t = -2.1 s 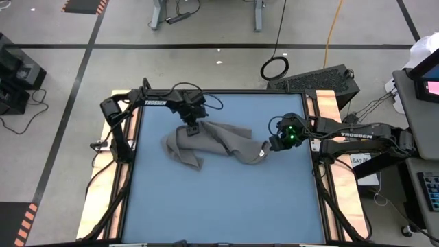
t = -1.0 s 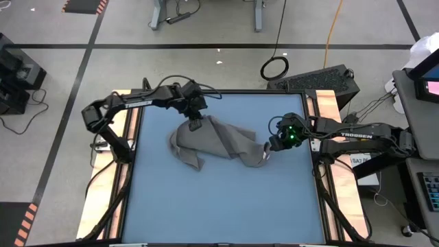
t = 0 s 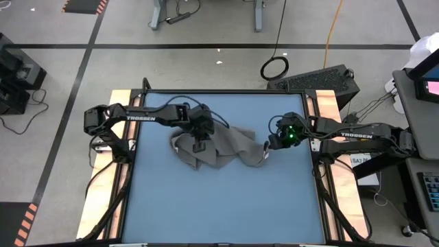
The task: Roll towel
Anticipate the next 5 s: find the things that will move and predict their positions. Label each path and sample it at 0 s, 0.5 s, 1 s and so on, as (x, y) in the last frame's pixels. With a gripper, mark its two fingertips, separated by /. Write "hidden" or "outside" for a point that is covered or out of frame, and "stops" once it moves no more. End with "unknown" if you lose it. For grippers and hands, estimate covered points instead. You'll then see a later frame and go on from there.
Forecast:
gray towel: (217, 143) (217, 144) (217, 144) (217, 144) (217, 144) (217, 144) (217, 144) (216, 134) (230, 115) (225, 108) (222, 131)
robot's left gripper: (210, 139)/(210, 139) (209, 150)/(209, 151) (201, 159)/(201, 163) (197, 157)/(196, 163) (202, 160)/(200, 166) (203, 159)/(201, 164) (202, 159)/(202, 160) (210, 121)/(210, 121) (184, 44)/(184, 44) (154, 51)/(154, 51) (135, 98)/(135, 98)
robot's right gripper: (269, 147)/(269, 147) (269, 147)/(269, 147) (269, 146)/(269, 146) (269, 147)/(269, 146) (269, 147)/(269, 147) (269, 147)/(269, 147) (269, 146)/(269, 146) (270, 134)/(270, 134) (295, 95)/(295, 95) (302, 70)/(302, 70) (313, 111)/(313, 111)

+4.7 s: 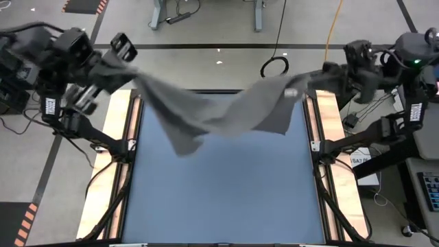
gray towel: (216, 111) (227, 145) (232, 161) (229, 153) (229, 146) (230, 140) (230, 137) stops
robot's left gripper: (134, 76)/(134, 76) (164, 98)/(164, 99) (178, 98)/(179, 98) (179, 113)/(179, 113) (174, 87)/(174, 87) (171, 88)/(171, 89) (176, 75)/(176, 76) (167, 73)/(171, 75) (178, 91)/(182, 94) (184, 130)/(188, 133) (177, 153)/(181, 156)
robot's right gripper: (307, 86)/(307, 86) (301, 113)/(301, 113) (279, 104)/(279, 103) (283, 103)/(284, 103) (286, 83)/(287, 83) (292, 88)/(292, 88) (289, 83)/(290, 83) (283, 96)/(290, 92) (283, 110)/(290, 107) (276, 127)/(282, 123) (270, 152)/(277, 148)

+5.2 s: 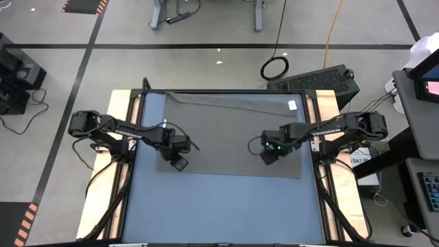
gray towel: (228, 136) (228, 137) (228, 139) (228, 145) (227, 155) (227, 158) stops
robot's left gripper: (173, 162)/(177, 165) (168, 179)/(172, 183) (176, 175)/(180, 178) (176, 170)/(179, 174) (164, 185)/(168, 189) (173, 171)/(176, 174) (184, 142)/(187, 145) (179, 113)/(183, 115) (169, 114)/(174, 117) (159, 103)/(164, 113) (163, 106)/(165, 115)
robot's right gripper: (272, 159)/(279, 155) (275, 175)/(281, 171) (267, 169)/(274, 167) (269, 170)/(269, 170) (273, 189)/(274, 189) (267, 184)/(270, 183) (263, 150)/(267, 150) (259, 131)/(262, 132) (257, 126)/(260, 126) (257, 129)/(259, 128) (252, 127)/(254, 126)

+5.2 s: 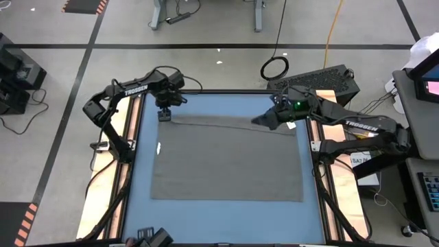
robot's left gripper: (164, 107)/(165, 116) (164, 110)/(164, 116) (163, 116)/(163, 116) (160, 111)/(160, 111) (159, 104)/(159, 105) (158, 99)/(158, 100) stops
robot's right gripper: (251, 121)/(253, 120) (250, 126)/(252, 125) (272, 134)/(277, 132) (284, 130)/(289, 127) (283, 129)/(289, 123) (283, 131)/(288, 124) (284, 138)/(289, 132) (283, 135)/(290, 130) (280, 133)/(287, 129) (283, 130)/(283, 129) (292, 126)/(292, 126)

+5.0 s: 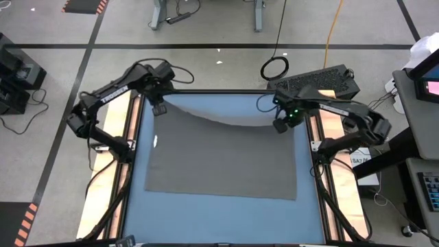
gray towel: (221, 154) (222, 160) (223, 167) stops
robot's left gripper: (158, 101)/(158, 101) (160, 118)/(160, 119) (157, 138)/(157, 138) (154, 138)/(154, 139) (154, 144)/(155, 144) (153, 147)/(153, 148) (152, 148)/(152, 149) (155, 152)/(157, 156) (154, 151)/(157, 160) (157, 166)/(158, 174) (149, 174)/(150, 182)
robot's right gripper: (292, 126)/(292, 126) (299, 140)/(299, 140) (304, 158)/(304, 158) (302, 171)/(303, 171) (299, 180)/(300, 180) (302, 192)/(302, 192) (298, 194)/(299, 193) (297, 199)/(300, 195) (292, 198)/(297, 193) (271, 187)/(276, 182) (260, 186)/(263, 183)

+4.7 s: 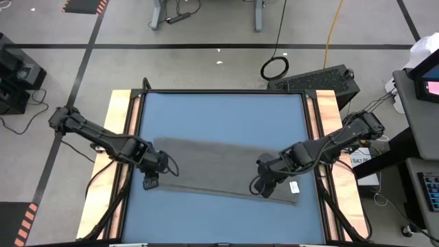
gray towel: (222, 171) (222, 171) (222, 171) (222, 171) (221, 171) (220, 173) (220, 174) (220, 178) stops
robot's left gripper: (155, 171)/(156, 180) (149, 175)/(149, 184) (151, 176)/(150, 183) (148, 178)/(147, 184) (146, 182)/(146, 186) (145, 186)/(145, 187) (149, 192)/(149, 193) (143, 202)/(143, 203) (146, 206)/(146, 212) (157, 192)/(159, 201) (172, 172)/(176, 180)
robot's right gripper: (264, 186)/(267, 182) (259, 187)/(262, 183) (258, 187)/(262, 183) (259, 187)/(262, 183) (258, 186)/(261, 182) (258, 185)/(261, 182) (255, 187)/(258, 183) (254, 188)/(256, 183) (254, 188)/(256, 183) (253, 186)/(255, 182) (251, 175)/(255, 173)

